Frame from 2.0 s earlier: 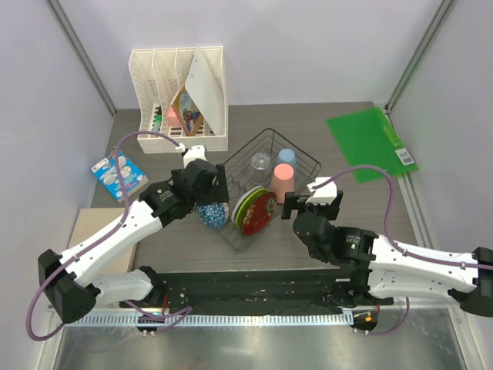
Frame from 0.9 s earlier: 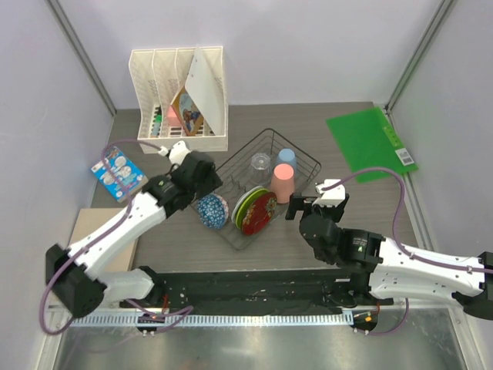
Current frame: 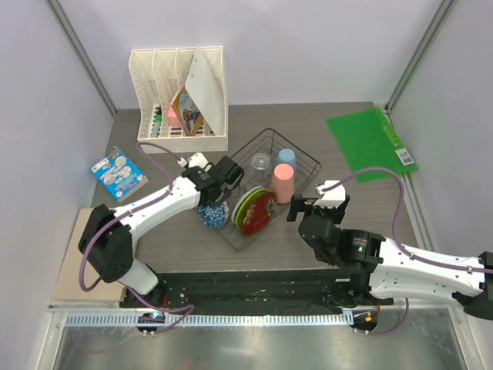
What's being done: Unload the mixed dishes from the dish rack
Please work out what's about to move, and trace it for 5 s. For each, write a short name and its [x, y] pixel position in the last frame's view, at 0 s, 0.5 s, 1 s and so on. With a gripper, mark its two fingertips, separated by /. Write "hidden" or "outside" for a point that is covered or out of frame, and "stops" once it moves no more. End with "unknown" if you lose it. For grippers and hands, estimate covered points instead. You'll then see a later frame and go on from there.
blue patterned bowl: [213, 211] [209, 209] [203, 206] [205, 210] [211, 209] [213, 209] [213, 214] [210, 218] [214, 209] [226, 187] [220, 184]
pink cup: [282, 183] [280, 184] [276, 187] [276, 190] [281, 189] [283, 188] [276, 180] [274, 183] [280, 183] [277, 187] [273, 189]
light blue cup: [286, 164] [284, 166] [281, 169] [283, 172] [288, 170] [290, 169] [278, 160] [277, 163] [284, 163] [277, 166] [272, 169]
clear glass: [260, 167] [258, 168] [255, 169] [257, 172] [262, 171] [264, 170] [255, 166] [251, 170] [259, 167] [256, 175] [251, 179]
wire dish rack: [256, 189] [253, 190] [247, 191] [249, 192] [254, 191] [256, 190] [251, 189] [249, 193] [254, 190] [248, 196] [244, 202]
red floral plate: [259, 214] [254, 214] [248, 214] [249, 218] [253, 216] [256, 216] [257, 214] [257, 217] [260, 216] [259, 220] [259, 225]
lime green plate: [253, 210] [248, 209] [243, 209] [243, 213] [248, 212] [250, 211] [250, 210] [250, 213] [253, 212] [251, 217] [250, 222]
white plate: [248, 206] [244, 205] [238, 204] [239, 209] [244, 208] [246, 207] [246, 206] [245, 209] [249, 208] [247, 213] [245, 219]
robot's left gripper: [216, 200]/[222, 196] [223, 199]/[224, 198] [215, 195]/[216, 195] [216, 201]/[217, 201] [220, 201]/[221, 201] [223, 200]/[223, 200] [223, 206]/[223, 205] [220, 209]/[221, 209] [224, 206]/[225, 206] [234, 183]/[234, 182] [230, 181]/[230, 180]
robot's right gripper: [293, 197]/[324, 198] [296, 198]/[327, 199] [296, 199]/[327, 200] [292, 202]/[323, 201] [286, 204]/[315, 204] [280, 206]/[303, 208] [289, 200]/[291, 201] [287, 201]/[289, 202] [290, 202]/[292, 203] [288, 201]/[290, 202] [281, 206]/[296, 209]

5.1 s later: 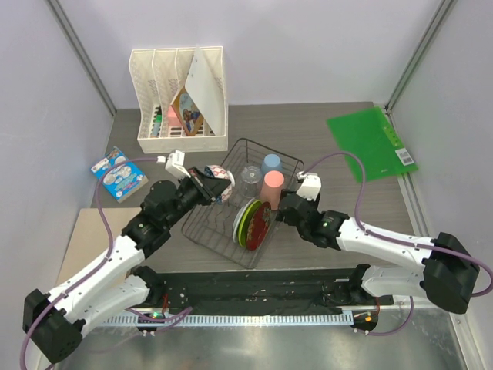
blue patterned bowl: [219, 183] [213, 164] hidden [252, 193] [264, 217] [266, 218] [273, 209] [295, 150] [314, 114] [313, 129] [309, 135]
robot's left gripper: [228, 180]/[229, 180] [227, 160]/[228, 160] [248, 171]/[249, 171] [259, 225]/[259, 226] [261, 240]/[261, 241] [263, 241]/[262, 242] [269, 232]/[267, 238] [252, 175]/[267, 209] [202, 169]/[235, 183] [185, 181]/[218, 187] [189, 184]/[222, 190]
robot's right gripper: [280, 208]/[300, 210] [288, 187]/[311, 187] [295, 179]/[318, 178] [297, 158]/[320, 156] [282, 187]/[302, 181] [277, 214]/[288, 209] [285, 209]/[286, 209] [310, 154]/[312, 154] [331, 122]/[332, 123] [325, 138]/[326, 139] [314, 139]/[322, 145]

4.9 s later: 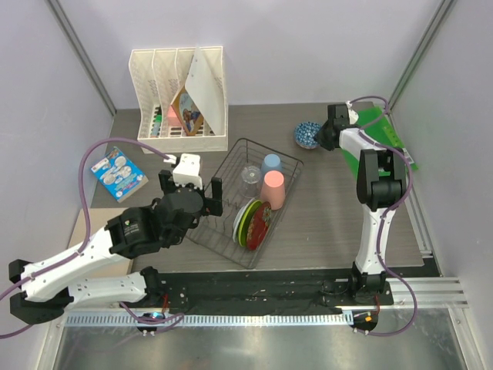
pink cup: [273, 190] [273, 190] [273, 190] [273, 190] [271, 190] [267, 190] [269, 193] [270, 193] [266, 189] [267, 184] [267, 181]
robot's left gripper: [189, 184]/[222, 190] [189, 186]/[222, 191] [202, 189]/[234, 196] [199, 194]/[230, 199] [201, 196]/[232, 201] [202, 198]/[233, 203] [204, 199]/[235, 205] [206, 200]/[237, 206] [207, 202]/[237, 207] [208, 203]/[238, 208] [209, 195]/[235, 195]
robot's right gripper: [315, 140]/[321, 145] [315, 124]/[327, 136] [273, 138]/[292, 143] [276, 177]/[303, 176] [265, 182]/[291, 180] [257, 180]/[283, 178] [264, 182]/[291, 180] [260, 190]/[286, 185] [262, 189]/[279, 186] [268, 178]/[286, 175] [275, 178]/[288, 176]

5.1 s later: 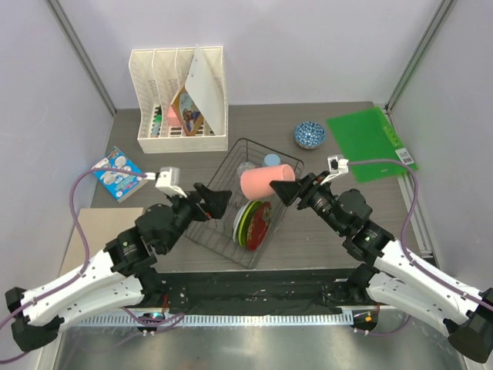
pink cup: [267, 181] [254, 181] [246, 184] hidden hidden [174, 161] stops
robot's left gripper: [208, 191]/[232, 191] [222, 186]/[235, 185] [232, 184]/[239, 184] [232, 178]/[233, 178] [178, 143]/[179, 143] [187, 160]/[188, 159] [183, 159]/[185, 159] [172, 149]/[185, 144] [186, 147]/[215, 141] [175, 167]/[204, 162] [178, 176]/[206, 172]
robot's right gripper: [273, 181]/[285, 179] [267, 181]/[272, 178] [260, 183]/[264, 181] [260, 184]/[269, 184] [279, 178]/[302, 183] [282, 185]/[306, 188] [287, 189]/[311, 190] [283, 192]/[308, 193] [273, 174]/[301, 174] [262, 164]/[288, 163] [265, 162]/[283, 162]

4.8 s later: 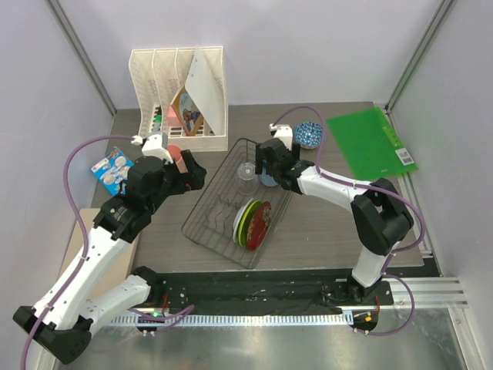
light blue cup: [271, 170] [272, 169] [281, 169] [274, 175] [263, 172] [257, 176] hidden [157, 139] [162, 140] [168, 152] [170, 160]
robot's left gripper: [177, 174]/[205, 170] [179, 176]/[206, 171] [193, 172]/[218, 166] [233, 169]/[243, 164] [250, 174]/[257, 171] [256, 179]/[256, 179] [215, 143]/[216, 142] [169, 140]/[170, 139] [169, 141]/[170, 141] [177, 148]/[178, 148] [167, 140]/[185, 134]
robot's right gripper: [263, 163]/[288, 163] [267, 163]/[285, 163] [286, 155]/[302, 156] [280, 169]/[282, 172] [270, 161]/[270, 165] [267, 166]/[267, 168] [285, 160]/[303, 168] [291, 170]/[312, 178] [292, 177]/[314, 184] stops

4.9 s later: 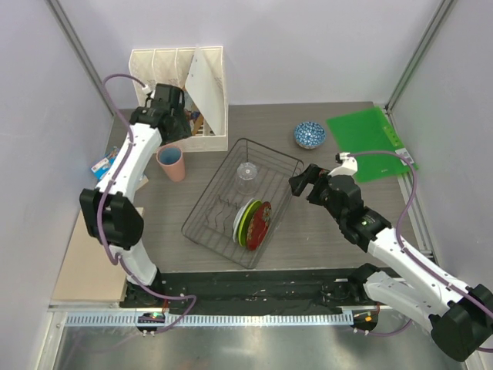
clear glass: [246, 178] [246, 178] [246, 178] [246, 178] [246, 178] [262, 159] [278, 173] [272, 173] [266, 174] [249, 167] hidden
robot's left gripper: [167, 142]/[185, 136] [201, 157]/[231, 155] [190, 173]/[218, 168] [186, 184]/[213, 179] [186, 187]/[213, 183] [191, 186]/[217, 181] [228, 172]/[243, 171] [251, 173]/[259, 172] [259, 176]/[262, 175] [256, 173]/[256, 173] [172, 167]/[173, 166]
robot's right gripper: [291, 180]/[314, 186] [284, 182]/[309, 186] [246, 166]/[271, 163] [235, 173]/[260, 166] [238, 178]/[256, 173] [255, 162]/[275, 158] [277, 173]/[285, 177] [271, 173]/[271, 180] [266, 170]/[263, 176] [266, 173]/[267, 178] [287, 161]/[306, 164]

